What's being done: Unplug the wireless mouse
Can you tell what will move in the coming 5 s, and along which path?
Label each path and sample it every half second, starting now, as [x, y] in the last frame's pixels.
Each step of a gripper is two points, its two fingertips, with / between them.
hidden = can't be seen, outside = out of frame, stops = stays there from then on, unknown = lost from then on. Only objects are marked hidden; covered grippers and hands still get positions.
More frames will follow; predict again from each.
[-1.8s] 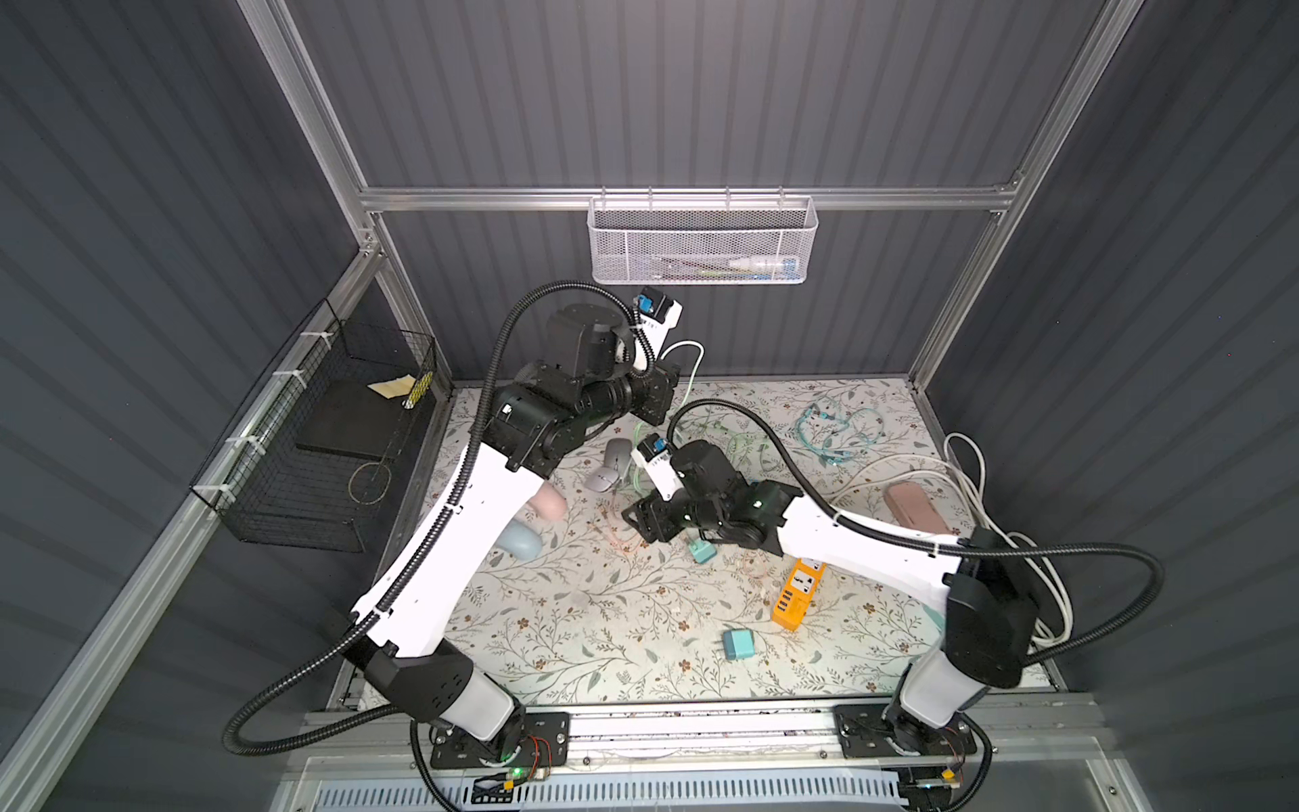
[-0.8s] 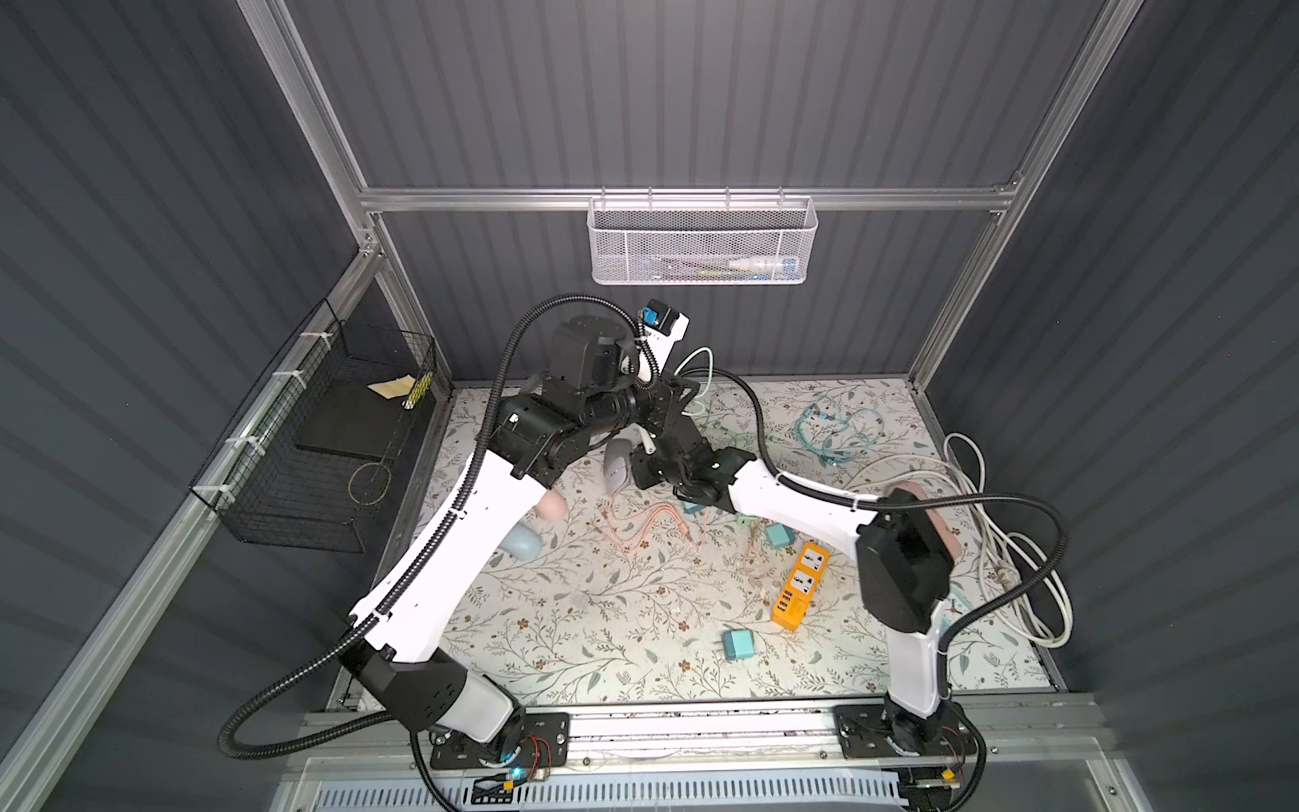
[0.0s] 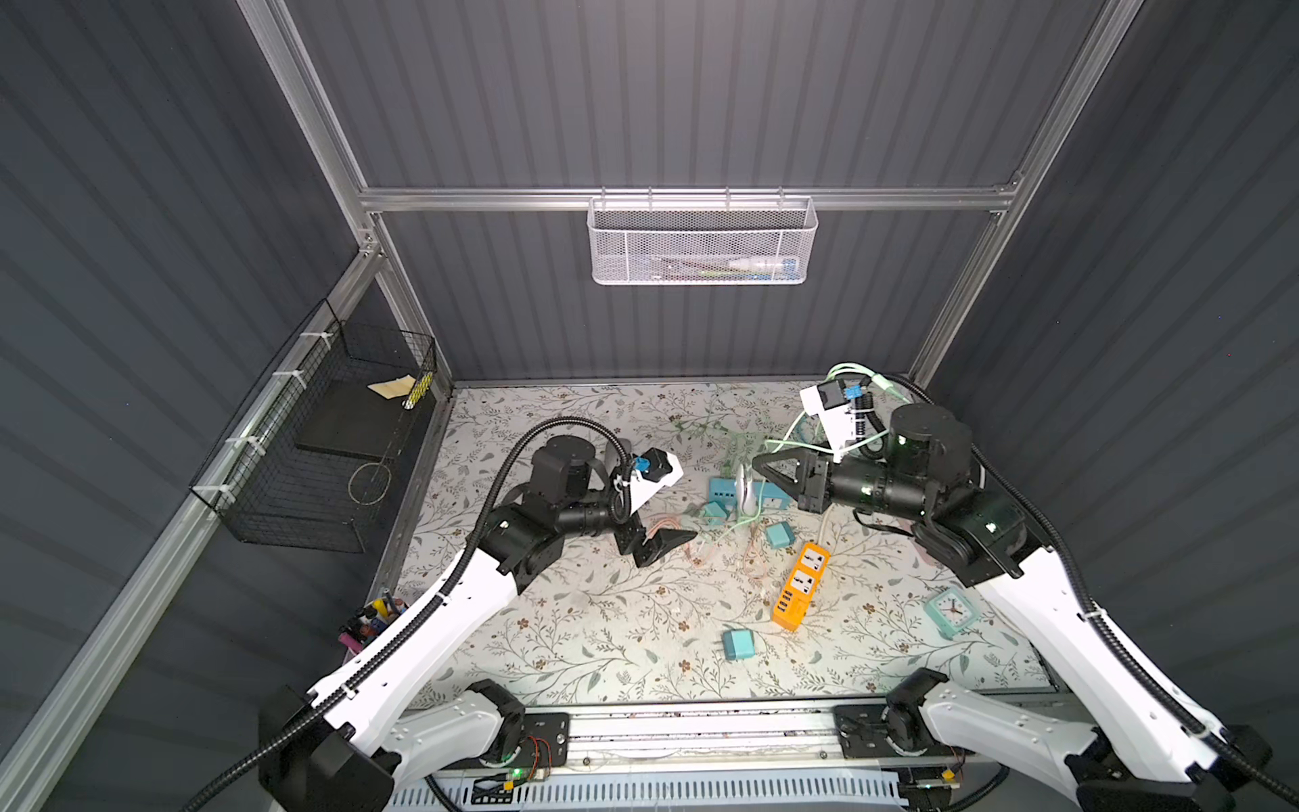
white wireless mouse: [743, 487] [739, 487] [731, 495] [723, 497] hidden hidden hidden hidden [629, 493] hidden hidden
light green cable: [802, 430] [806, 432] [806, 431] [804, 432] [808, 430] [818, 426] [833, 410] [847, 390] [842, 419] [827, 453] [789, 480]
robot's left gripper: [673, 478]/[695, 533] [722, 482]/[739, 534] [715, 476]/[738, 517] [730, 482]/[744, 507] [735, 482]/[742, 494] [738, 493]/[745, 505] [737, 508]/[742, 520] [710, 561]/[715, 572] [614, 440]/[624, 443] [552, 442]/[564, 445] [551, 433]/[592, 441]
robot's right gripper: [754, 462]/[754, 461] [759, 458]/[759, 458] [753, 446]/[754, 446] [738, 451]/[738, 451] [750, 449]/[751, 449] [768, 463]/[769, 463] [773, 474]/[774, 474] [780, 393]/[780, 393] [782, 438]/[782, 438] [794, 466]/[795, 466] [755, 515]/[756, 515]

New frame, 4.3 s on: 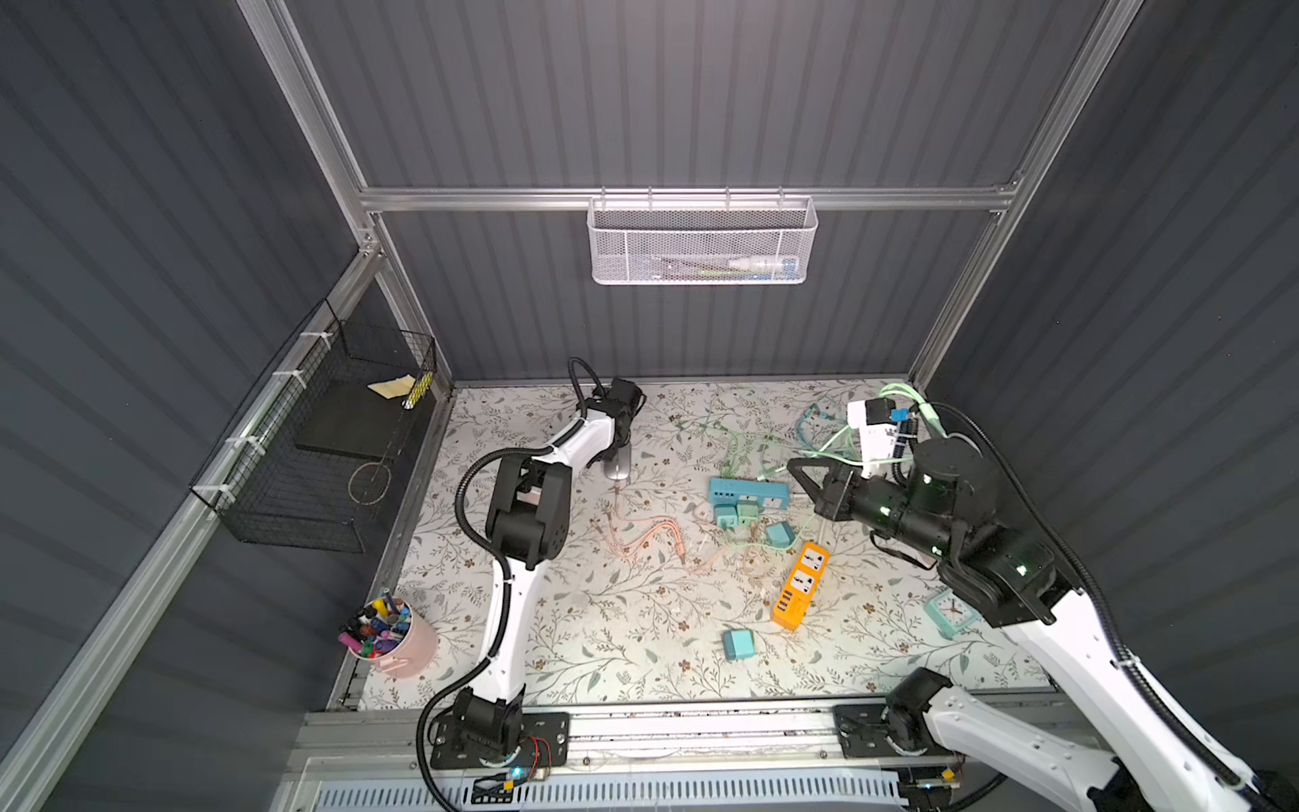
light green cable: [842, 443] [804, 470] [766, 497] [749, 496] [747, 477] [804, 435] [783, 479] [719, 517] [684, 542] [673, 552] [688, 540]
robot's left gripper: [569, 445]/[577, 447] [550, 439]/[583, 449] [565, 397]/[610, 396] [604, 416]/[638, 417] [605, 410]/[640, 411] [641, 419]/[668, 422] [674, 441]/[698, 447] [668, 439]/[693, 446] stops
robot's right gripper: [790, 463]/[790, 463] [772, 492]/[772, 492] [743, 534]/[744, 534] [725, 549]/[740, 547] [738, 504]/[738, 504] [796, 442]/[797, 442] [762, 508]/[778, 501] [713, 561]/[731, 555] [711, 571]/[726, 567] [712, 571]/[725, 567] [730, 539]/[732, 539]

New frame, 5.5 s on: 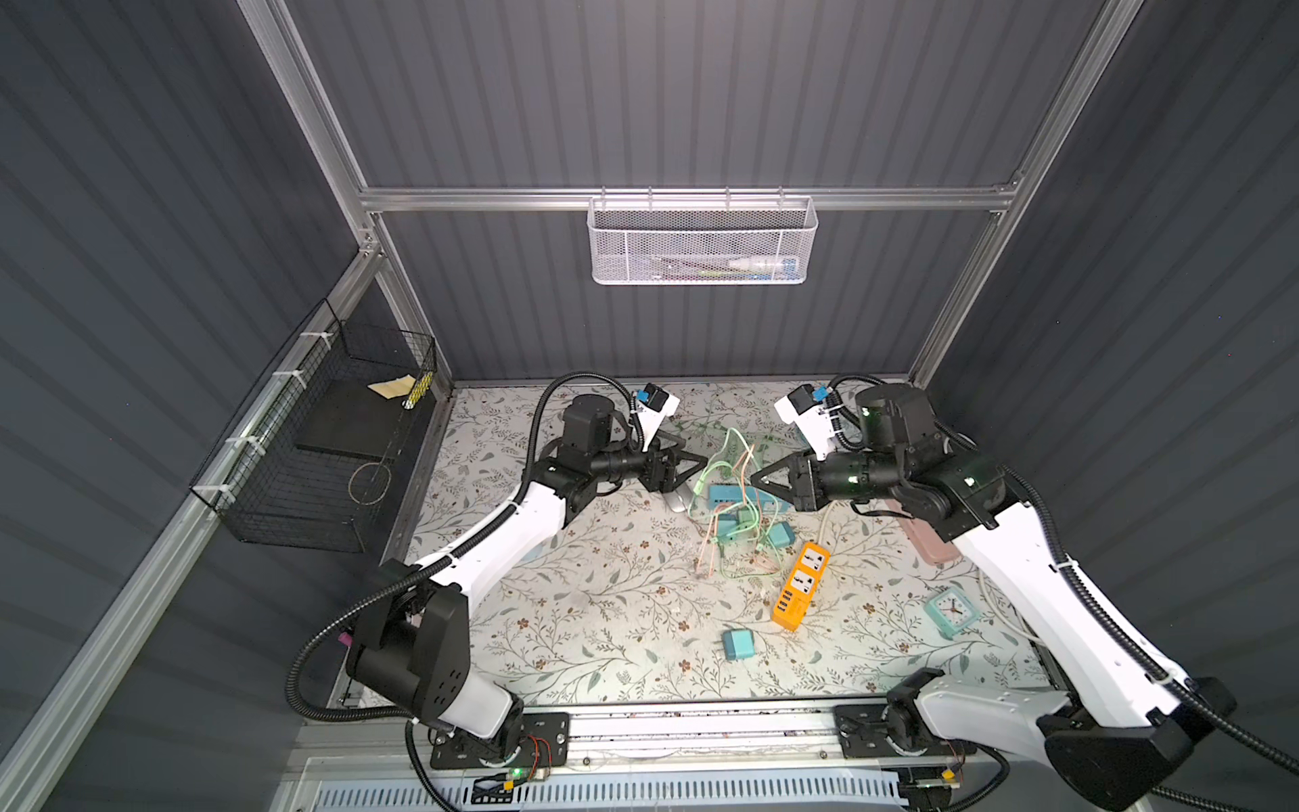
silver wireless mouse: [680, 493] [693, 524] [694, 526] [660, 531] [618, 553] stops
teal charger cube: [727, 528] [727, 528] hidden [723, 532] [700, 528] [698, 528] [698, 528] hidden hidden hidden [759, 384]
light green cable: [733, 507] [725, 563] [723, 568] [709, 567] [695, 564] [694, 564] [694, 564] [694, 564] [694, 564] [715, 528] [713, 526]
pink cable: [727, 526] [746, 575] [747, 579] [737, 573] [714, 574] stops
robot's left gripper: [686, 443]/[705, 461] [686, 438]/[706, 458] [678, 439]/[701, 457] [668, 433]/[693, 451] [665, 414]/[692, 435] [661, 425]/[687, 443] [660, 427]/[687, 444] [660, 426]/[686, 444] [660, 426]/[686, 443] [662, 429]/[687, 451] [723, 409]/[737, 444]
robot's right gripper: [752, 479]/[753, 479] [747, 496]/[761, 486] [717, 542]/[735, 539] [662, 530]/[679, 525] [700, 521]/[720, 517] [692, 480]/[710, 476] [678, 498]/[700, 489] [686, 538]/[710, 527] [685, 527]/[701, 520] [710, 439]/[729, 432] [744, 393]/[764, 385]

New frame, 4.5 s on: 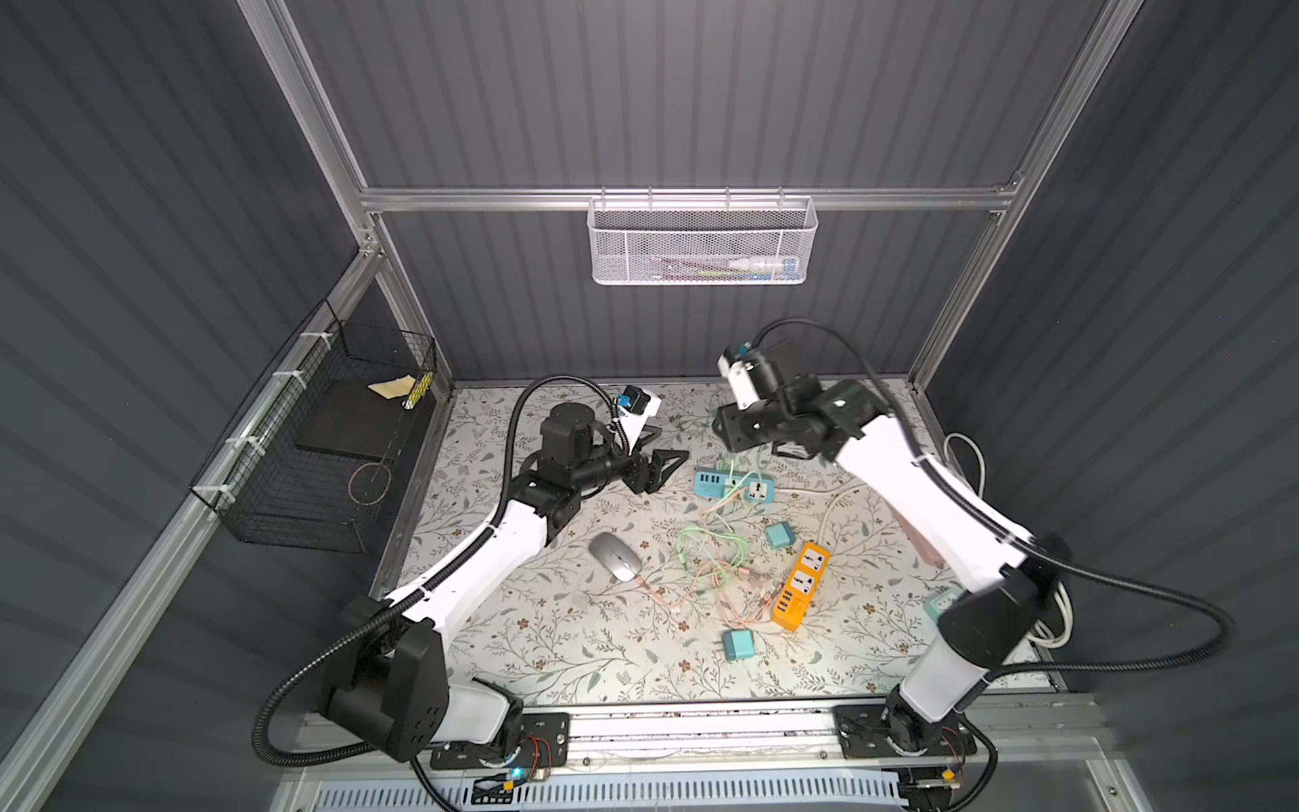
teal charger cube: hidden [759, 384] [755, 398] [774, 377] [802, 345] [796, 418] hidden hidden hidden [804, 518] [804, 518]
light green cable: [717, 526] [712, 526] [708, 528] [704, 535] [696, 548] [721, 416] [678, 376] [655, 337] [643, 345] [641, 344] [631, 338]
robot's left gripper: [662, 432]/[687, 454] [727, 409]/[740, 444] [757, 412]/[764, 442] [776, 447]/[777, 448] [745, 507]/[745, 508] [743, 198]/[745, 199] [678, 111]/[680, 112] [610, 82]/[612, 83] [565, 67]/[567, 68] [546, 60]/[549, 61] [510, 40]/[512, 42]
robot's right gripper: [714, 428]/[734, 422] [742, 395]/[761, 388] [741, 407]/[759, 399] [742, 407]/[760, 399] [778, 352]/[799, 345] [779, 427]/[801, 423] [783, 520]/[803, 520] [783, 511]/[801, 513] [787, 510]/[816, 516] [691, 490]/[711, 477] [652, 514]/[671, 498]

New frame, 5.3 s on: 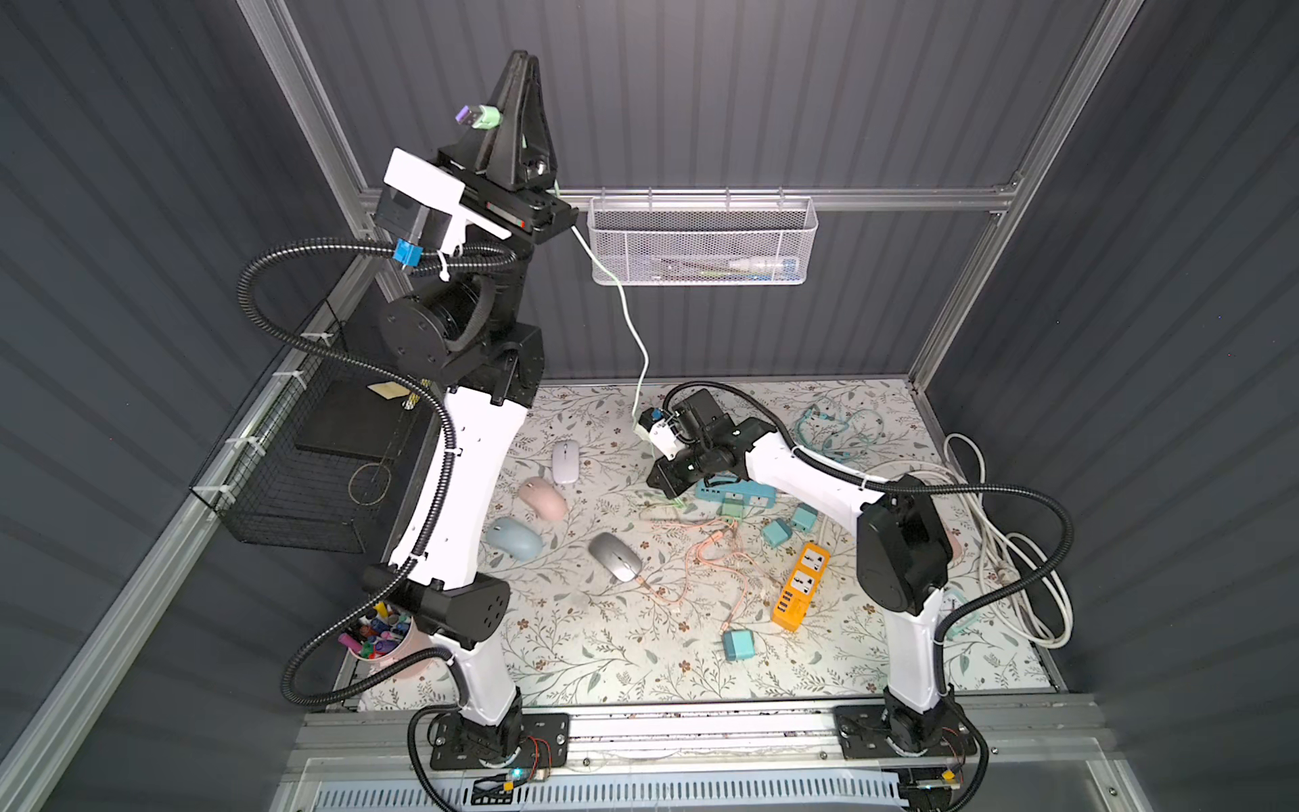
light green cable: [631, 331] [702, 335] [702, 353] [710, 402] [707, 404] [669, 385] [658, 406] [672, 423] [669, 436] [660, 449] [652, 459]
robot's left gripper: [517, 53]/[520, 55] [610, 235]/[611, 236] [602, 319]/[603, 319] [582, 376]/[584, 376] [597, 356]/[598, 356] [612, 377]/[613, 377] [605, 400]/[631, 396] [535, 388]/[579, 370] [534, 433]/[578, 414] [547, 432]/[589, 414] [625, 431]/[649, 433]
robot's right gripper: [649, 482]/[650, 482] [659, 376]/[660, 375] [663, 405]/[664, 405] [690, 436]/[691, 435] [710, 468]/[711, 468] [639, 371]/[639, 371] [619, 402]/[632, 408] [677, 425]/[712, 422] [629, 416]/[660, 414] [685, 449]/[726, 439] [729, 513]/[750, 509]

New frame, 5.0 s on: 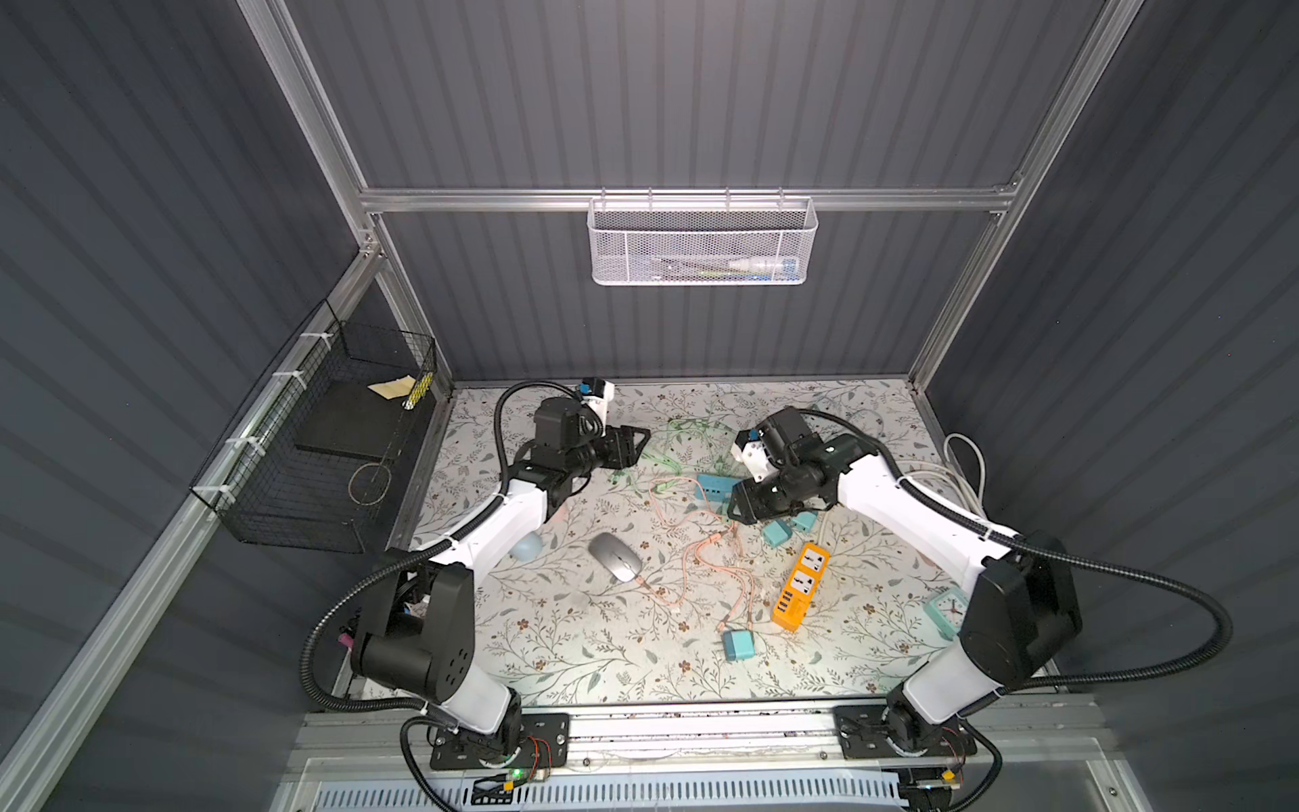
blue power strip: [735, 489] [735, 489] [735, 489] [735, 489] [734, 486] [733, 486] [730, 478] [720, 473] stops
light green charger cube: [733, 507] [733, 507] hidden hidden hidden hidden hidden hidden [740, 496] [749, 497] [757, 499]
robot's left gripper: [625, 431]/[649, 433] [708, 477]/[731, 493] [732, 484]/[760, 505] [710, 509]/[739, 521] [715, 511]/[730, 518] [708, 514]/[720, 525] [692, 480]/[705, 490] [722, 482]/[734, 489] [733, 498]/[744, 515] [732, 473]/[746, 489] [754, 485]/[765, 504]
robot's right gripper: [729, 513]/[750, 509] [759, 494]/[781, 494] [766, 490]/[790, 493] [763, 483]/[787, 485] [761, 488]/[780, 489] [754, 498]/[774, 496] [763, 490]/[785, 488] [756, 497]/[779, 494] [752, 487]/[770, 492] stops

